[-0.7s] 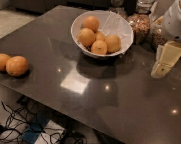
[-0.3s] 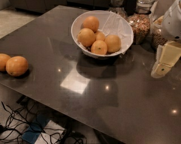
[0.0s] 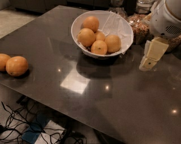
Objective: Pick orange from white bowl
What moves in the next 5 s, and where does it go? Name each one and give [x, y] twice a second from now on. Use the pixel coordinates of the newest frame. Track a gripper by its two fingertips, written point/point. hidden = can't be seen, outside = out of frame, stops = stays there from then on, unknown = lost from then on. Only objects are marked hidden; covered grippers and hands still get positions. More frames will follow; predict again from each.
robot gripper: [142, 69]/[142, 21] [138, 67]/[139, 21] [131, 63]/[134, 21] [125, 59]/[129, 21] [122, 55]/[126, 19] [120, 50]/[123, 18] [119, 44]/[122, 19] [117, 44]/[120, 22] [115, 47]/[117, 26] [113, 50]/[114, 29] [109, 53]/[111, 33]

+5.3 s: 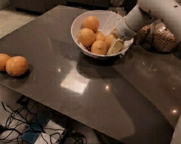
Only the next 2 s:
orange: [113, 44] [111, 45] [110, 44] [110, 43] [109, 41]
orange with stem mark: [99, 48] [97, 49] [95, 49] [94, 49] [93, 49]
robot gripper: [108, 54]/[110, 34] [108, 53]/[109, 35] [107, 51]/[108, 34] [107, 50]/[108, 33] [107, 48]/[107, 32]

